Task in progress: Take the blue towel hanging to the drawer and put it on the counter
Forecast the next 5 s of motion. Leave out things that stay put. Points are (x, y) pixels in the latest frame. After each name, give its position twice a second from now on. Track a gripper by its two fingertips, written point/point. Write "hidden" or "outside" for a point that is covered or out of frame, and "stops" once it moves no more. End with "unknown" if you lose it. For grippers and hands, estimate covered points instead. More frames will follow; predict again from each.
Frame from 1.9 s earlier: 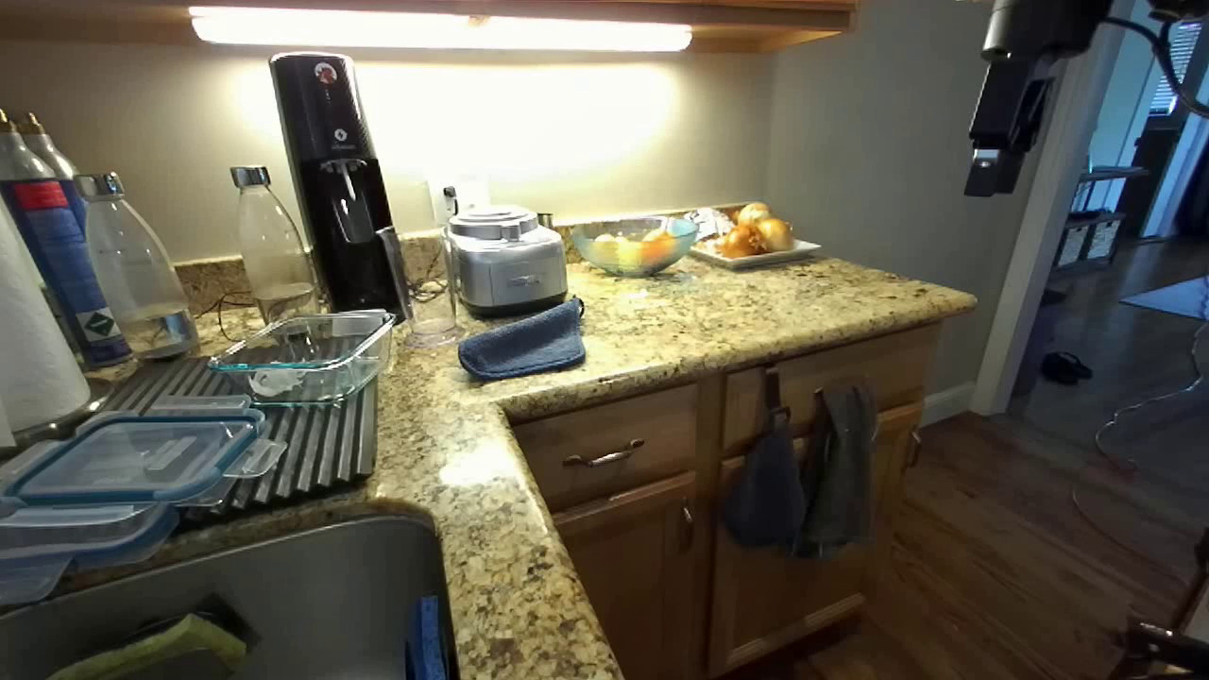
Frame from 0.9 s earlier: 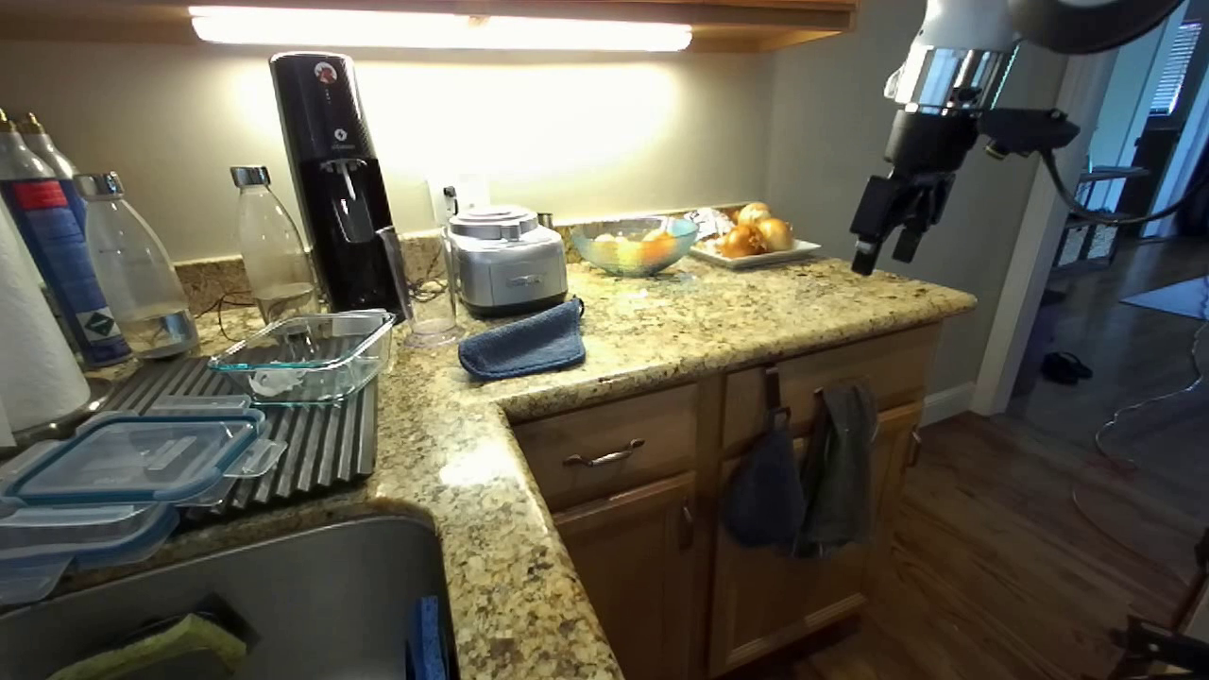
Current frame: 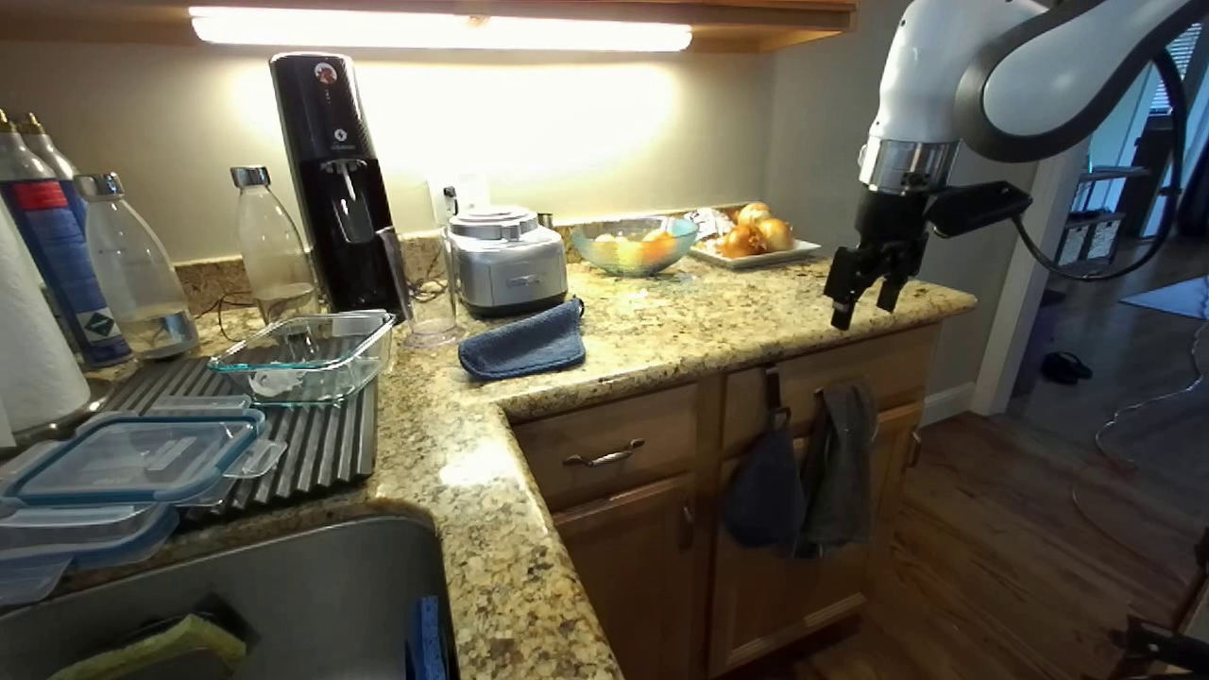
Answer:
blue towel: (765, 487) (765, 487) (765, 487) (765, 487) (765, 487) (765, 487) (765, 487) (765, 487) (760, 486) (755, 477) (765, 458)
gripper: (882, 308)/(841, 325) (862, 350)/(823, 371) (853, 397)/(813, 415) (847, 406)/(808, 424) (839, 427)/(800, 445) (821, 434)/(785, 452) (810, 444)/(774, 464) (791, 456)/(771, 466) (779, 456)/(775, 458) (780, 452)/(776, 454) (790, 421)/(786, 422)

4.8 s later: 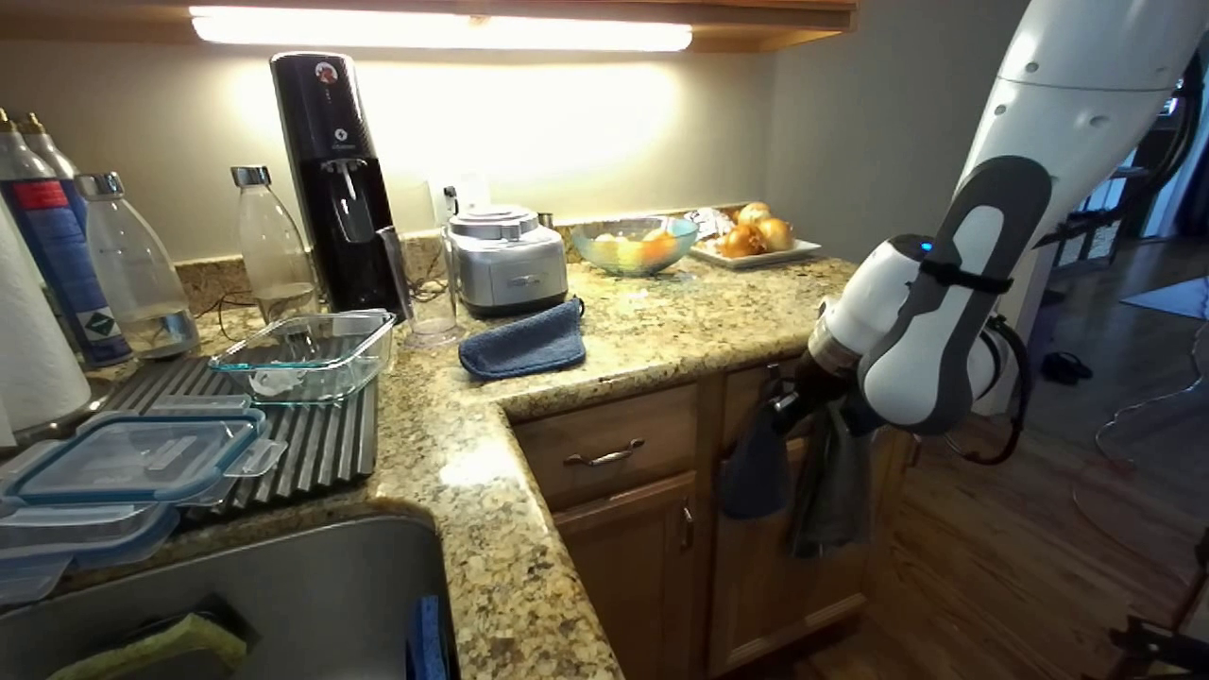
blue towel: (754, 463) (782, 450) (797, 454) (806, 424) (813, 388) (790, 327) (775, 295) (772, 299) (775, 311) stops
gripper: (781, 428)/(778, 430) (805, 415)/(801, 417) (821, 412)/(817, 414) (838, 402)/(834, 403) (838, 344)/(834, 346) (807, 272)/(804, 274) (795, 232)/(791, 234) (786, 259)/(782, 261) (775, 283)/(771, 285) (776, 265)/(752, 277) (782, 270)/(741, 285)

